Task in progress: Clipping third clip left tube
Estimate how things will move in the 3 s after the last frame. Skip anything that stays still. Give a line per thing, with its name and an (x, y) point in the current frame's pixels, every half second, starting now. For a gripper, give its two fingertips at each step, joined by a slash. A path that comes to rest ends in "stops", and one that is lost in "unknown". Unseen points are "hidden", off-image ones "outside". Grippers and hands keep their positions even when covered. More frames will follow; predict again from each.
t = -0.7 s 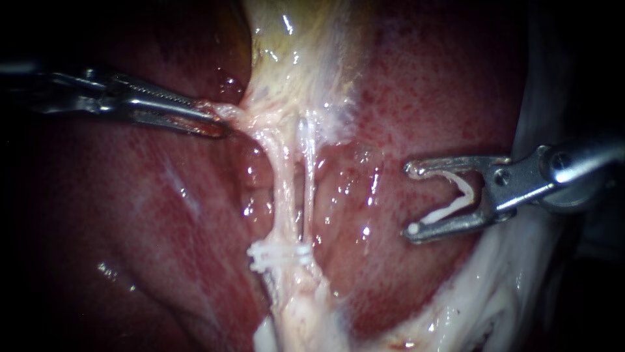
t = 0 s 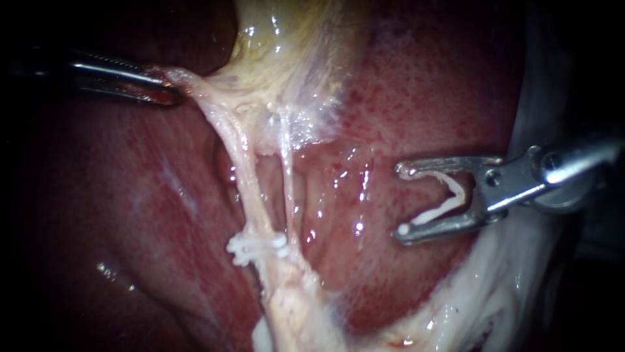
white surgical clip: (436, 199) (364, 205) (311, 208) (289, 209) (265, 209) (236, 205) (234, 200)
right gripper: (399, 169)/(398, 234) (331, 179)/(324, 237) (281, 186)/(271, 238) (258, 189)/(249, 237) (235, 190)/(225, 235) (206, 187)/(195, 233) (201, 181)/(191, 227)

